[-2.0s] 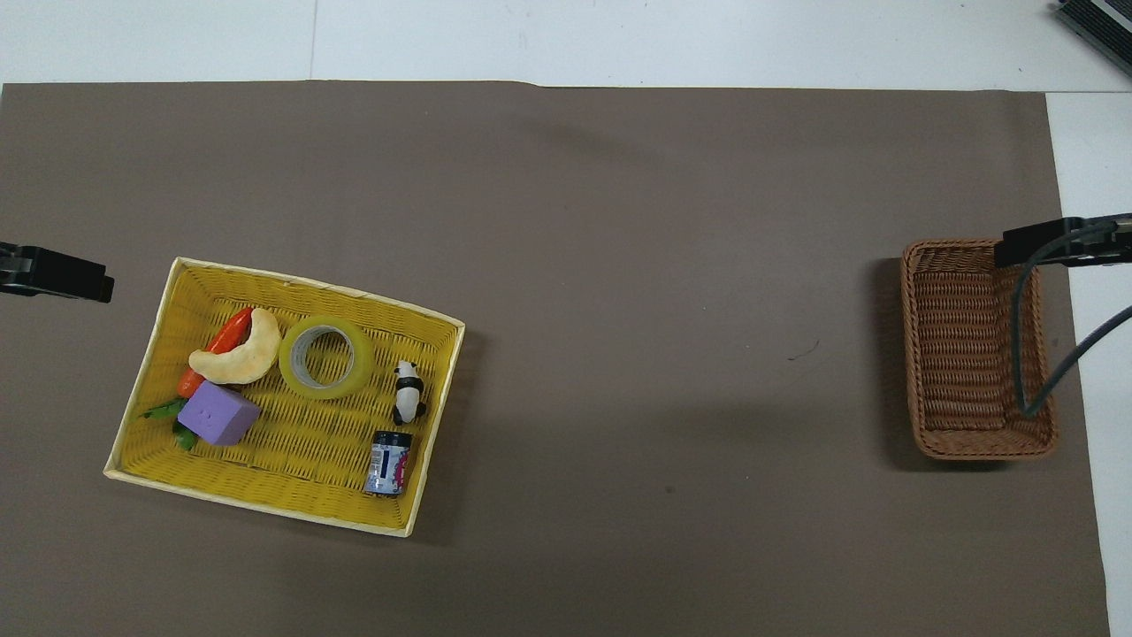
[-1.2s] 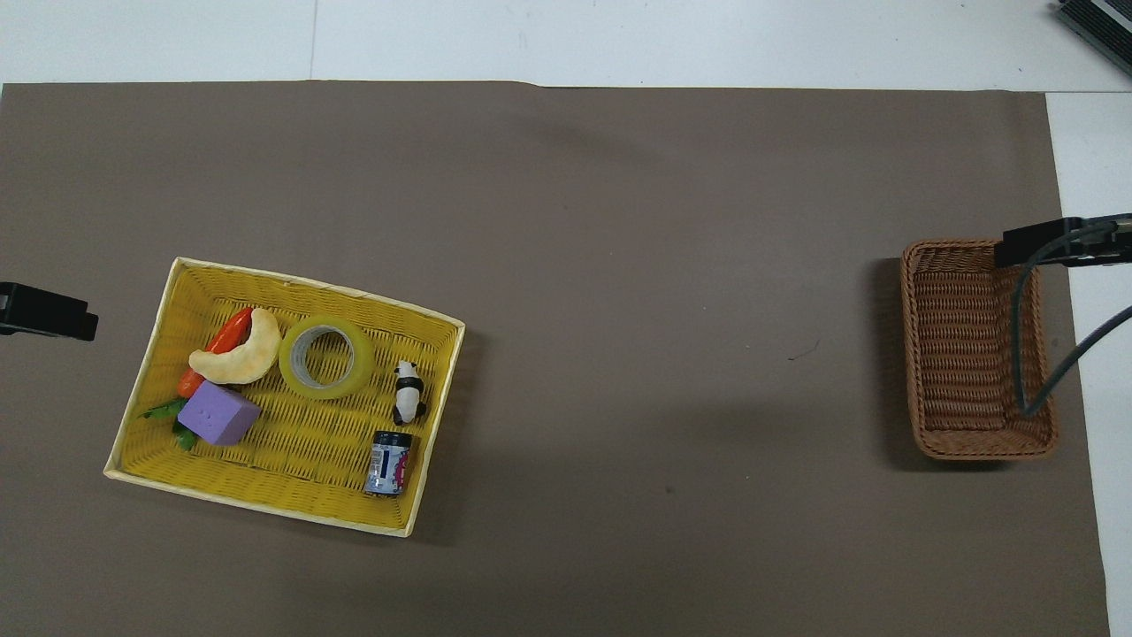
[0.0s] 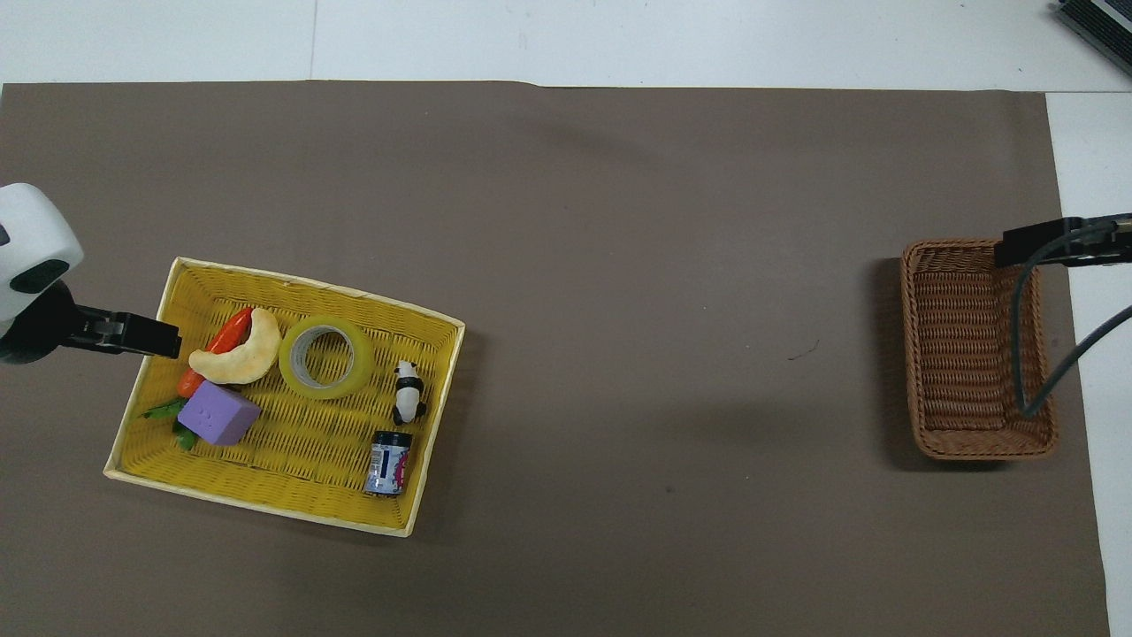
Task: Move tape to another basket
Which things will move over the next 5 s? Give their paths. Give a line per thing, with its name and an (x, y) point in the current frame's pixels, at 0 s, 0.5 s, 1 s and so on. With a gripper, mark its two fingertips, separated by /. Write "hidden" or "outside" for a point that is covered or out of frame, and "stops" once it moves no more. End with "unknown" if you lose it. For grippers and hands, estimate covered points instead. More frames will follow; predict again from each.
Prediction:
yellow tape roll: (325, 357) (325, 357) (325, 357) (325, 357) (326, 359) (329, 366) (328, 361) (345, 324) (449, 319) (582, 345) (679, 380)
robot's left gripper: (176, 342)/(88, 333) (213, 345)/(132, 338) (262, 344)/(189, 344) (305, 352)/(239, 354) (319, 368)/(257, 371) (305, 371)/(289, 373) (300, 360)/(284, 362) (299, 321)/(283, 323) (450, 323)/(433, 324) (577, 355)/(558, 357) (648, 378)/(627, 380)
robot's right gripper: (1105, 253)/(1004, 255) (1105, 253)/(1004, 255) (1105, 253)/(1004, 255) (1105, 253)/(1004, 255) (1105, 253)/(1004, 255) (1105, 253)/(1004, 255) (1103, 257)/(1002, 259) (1076, 270)/(978, 275) (979, 288)/(887, 292) (820, 337)/(746, 343) (778, 349)/(720, 373)

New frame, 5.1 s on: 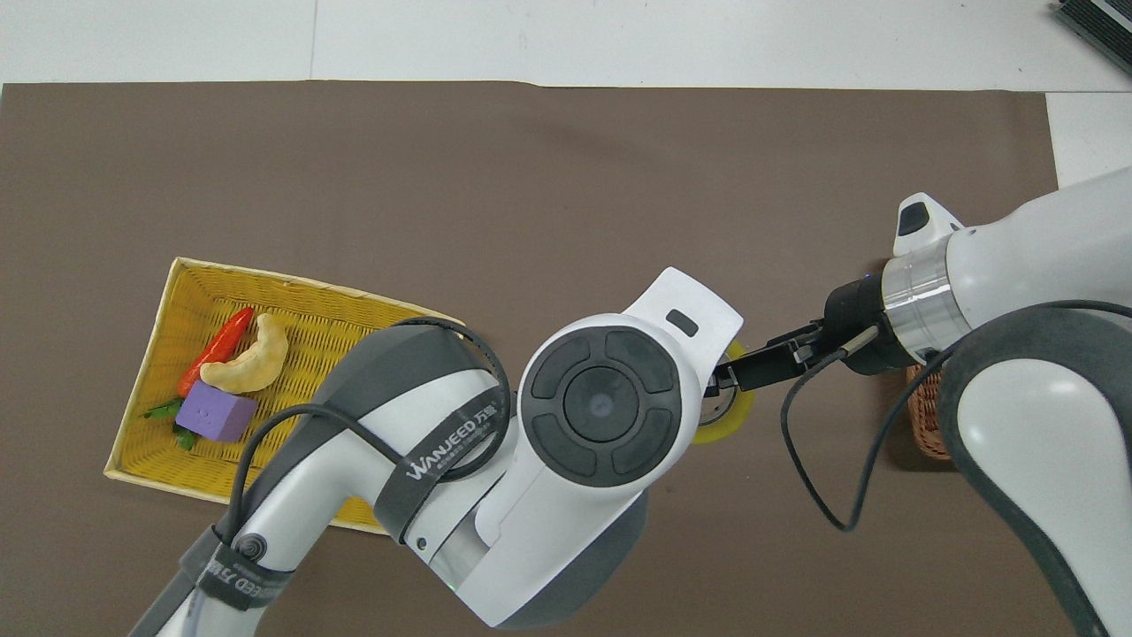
yellow tape roll: (700, 389) (710, 390) (732, 383) (765, 372) (840, 362) (965, 367) (1004, 353) (998, 335) (976, 338) (973, 330) (974, 322)
robot's left gripper: (653, 383)/(633, 385) (658, 384)/(637, 388) (684, 386)/(663, 392) (721, 346)/(655, 368) (611, 301)/(523, 343) (427, 247)/(343, 271) (225, 234)/(139, 231) (87, 253)/outside (84, 320)/outside (76, 320)/outside (63, 321)/outside
robot's right gripper: (777, 349)/(722, 375) (781, 345)/(729, 373) (754, 360)/(733, 370) (764, 365)/(764, 365) (843, 354)/(843, 354) (981, 366)/(981, 366) (1009, 354)/(1009, 354) (991, 334)/(991, 334) (980, 336)/(980, 336) (987, 326)/(967, 328) (1018, 283)/(974, 287)

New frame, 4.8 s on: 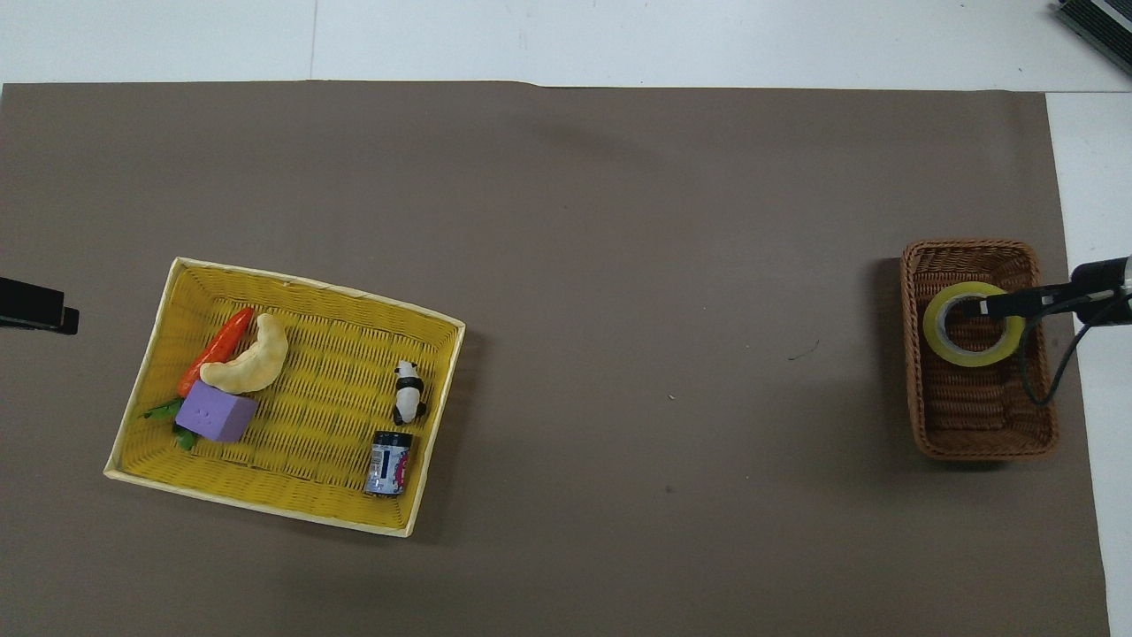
robot's right gripper: (1010, 304)/(969, 309) (1007, 247)/(958, 248) (1010, 221)/(944, 228) (994, 252)/(919, 255) (1047, 276)/(959, 274) outside/(1030, 302) (1126, 322)/(1017, 313) (1113, 324)/(1006, 316) stops

